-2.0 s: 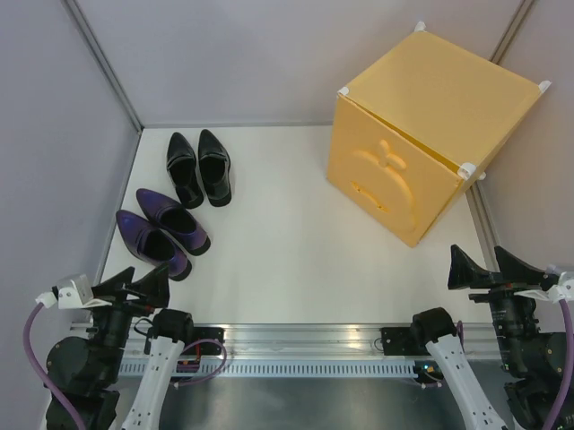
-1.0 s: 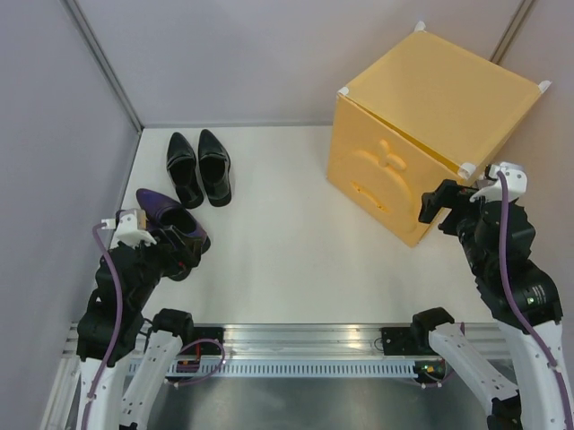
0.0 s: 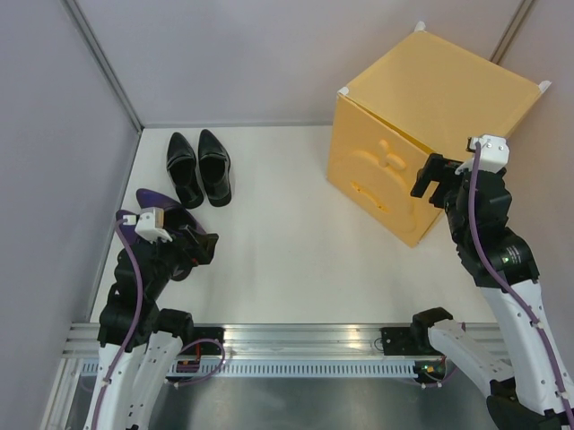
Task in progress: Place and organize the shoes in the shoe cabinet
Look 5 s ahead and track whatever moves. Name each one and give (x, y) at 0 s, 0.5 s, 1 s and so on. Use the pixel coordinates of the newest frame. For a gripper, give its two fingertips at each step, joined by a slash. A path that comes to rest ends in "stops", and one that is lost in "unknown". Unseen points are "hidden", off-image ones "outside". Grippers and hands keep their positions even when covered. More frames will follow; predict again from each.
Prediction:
yellow cabinet door: (387, 171) (377, 176) (363, 183) (332, 184) (300, 186) (272, 161) (268, 151) stops
robot's left gripper: (188, 237)/(216, 234) (189, 237)/(216, 234) (189, 237)/(216, 234) (189, 237)/(216, 234) (188, 237)/(216, 234) (178, 237)/(207, 231) (178, 237)/(207, 230) (181, 241)/(209, 231) (183, 242)/(208, 227) (179, 227)/(199, 213) (179, 227)/(194, 215)
robot's right gripper: (421, 170)/(460, 178) (402, 179)/(439, 177) (369, 192)/(398, 182) (336, 189)/(357, 179) (281, 178)/(303, 168) (240, 156)/(263, 147) (238, 143)/(265, 135) (242, 150)/(270, 142) (256, 163)/(284, 153) (277, 195)/(303, 184) (296, 211)/(322, 199)

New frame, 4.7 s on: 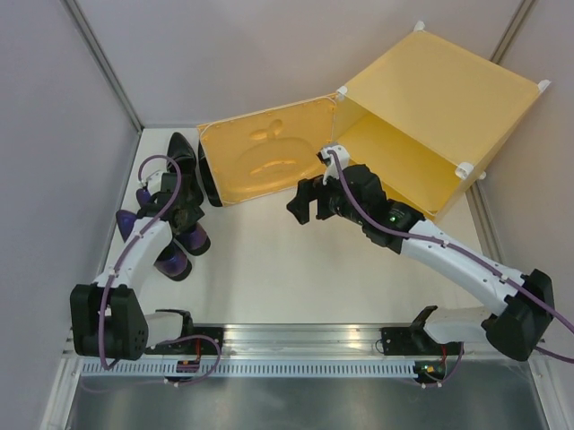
purple loafer: (174, 221) (174, 221) (170, 220) (156, 200) (140, 166) (210, 173) (302, 225) (331, 244) (336, 248) stops
robot's left gripper: (178, 228)/(195, 215) (181, 226)/(194, 215) (186, 219)/(186, 219) (162, 194)/(162, 194) (161, 173)/(161, 173) (214, 190)/(214, 190) (297, 237)/(297, 237) (332, 252)/(332, 252) (337, 248)/(343, 256) (313, 217)/(337, 237) (225, 226)/(254, 229)
robot's right gripper: (288, 206)/(314, 194) (300, 218)/(325, 205) (304, 222)/(330, 209) (307, 223)/(334, 211) (312, 224)/(339, 212) (326, 213)/(355, 202) (356, 200)/(389, 195) (365, 206)/(398, 203) (364, 216)/(396, 214) (361, 221)/(394, 219) (320, 260)/(349, 250)

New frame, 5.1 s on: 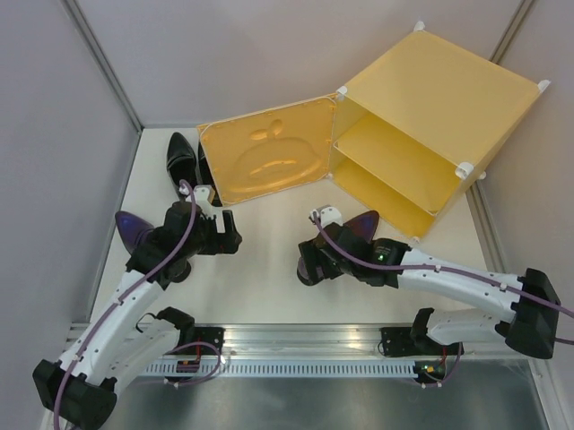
purple loafer: (336, 248) (338, 246) (345, 236) (353, 226) (369, 215) (390, 214) (395, 216) (395, 217) (395, 217) (397, 214) (403, 207)
robot's left gripper: (211, 237)/(240, 238) (202, 238)/(232, 236) (207, 234)/(237, 233) (206, 231)/(236, 229) (205, 232)/(234, 230) (204, 233)/(233, 231) (204, 233)/(233, 231) (201, 231)/(231, 229) stops
robot's right gripper: (306, 271)/(333, 258) (293, 272)/(311, 263) (299, 267)/(303, 265) (324, 252)/(324, 252) (335, 247)/(335, 247) (355, 232)/(364, 229) (352, 220)/(383, 221) (348, 232)/(377, 244) (353, 236)/(378, 253) (358, 231)/(378, 248) (359, 229)/(380, 243)

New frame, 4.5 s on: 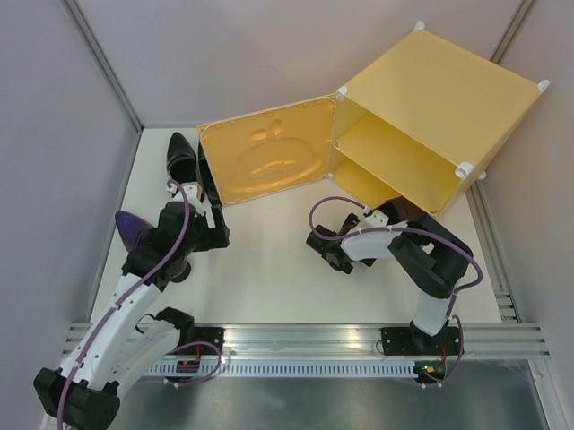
purple loafer: (397, 214) (403, 207) (409, 199) (413, 194) (414, 189) (415, 186) (415, 188) (414, 190) (413, 191) (414, 187) (415, 184)
robot's right gripper: (358, 232)/(378, 247) (360, 228)/(380, 242) (368, 218)/(388, 231) (372, 215)/(392, 228) (373, 212)/(395, 222) (372, 213)/(394, 223) (364, 214)/(390, 225) (345, 230)/(371, 237) (342, 229)/(369, 231) (351, 219)/(377, 222) (356, 216)/(382, 219)

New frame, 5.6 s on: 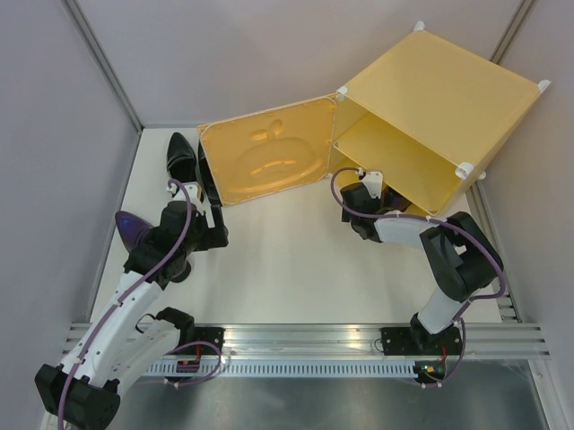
purple loafer: (153, 245) (153, 245) (153, 245) (153, 245) (153, 245) (151, 248) (128, 221) (158, 165) (264, 171) (305, 198) (326, 225)
robot's left gripper: (196, 233)/(226, 230) (196, 233)/(226, 230) (193, 234)/(223, 230) (166, 243)/(194, 230) (162, 255)/(177, 242) (173, 248)/(173, 248) (156, 222)/(156, 222) (178, 184)/(178, 184) (261, 189)/(261, 189) (322, 226)/(322, 226) (326, 248)/(326, 248)
robot's right gripper: (355, 211)/(381, 214) (358, 210)/(385, 213) (340, 214)/(367, 215) (321, 240)/(346, 233) (323, 245)/(347, 237) (324, 246)/(348, 238) (325, 244)/(348, 236) (329, 242)/(353, 233) (342, 239)/(369, 230) (373, 228)/(404, 223) (376, 231)/(407, 228)

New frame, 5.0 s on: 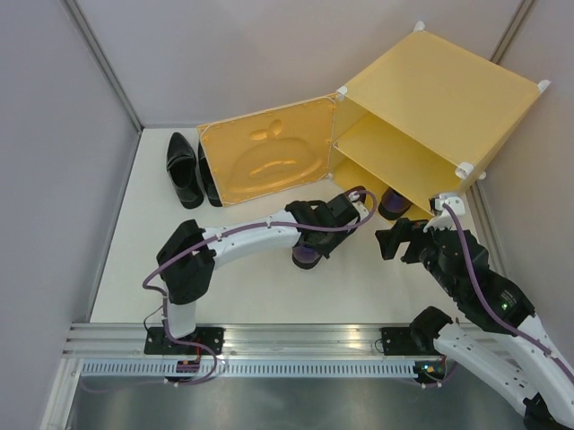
purple loafer: (328, 228) (331, 227) (330, 229) (330, 229) (330, 229) (329, 228) (327, 226) (336, 213) (354, 195) (362, 188) (362, 186)
robot's left gripper: (326, 248)/(326, 248) (322, 226)/(336, 240) (280, 206)/(309, 219) (207, 235)/(236, 233) (202, 239)/(231, 236) stops
robot's right gripper: (376, 232)/(407, 228) (374, 235)/(405, 232) (357, 241)/(386, 238) (322, 255)/(351, 248) (283, 246)/(310, 236) (287, 243)/(303, 237) (289, 241)/(295, 238) (307, 229)/(312, 226) (328, 209)/(332, 207) (336, 203)/(342, 200) (326, 191)/(354, 180)

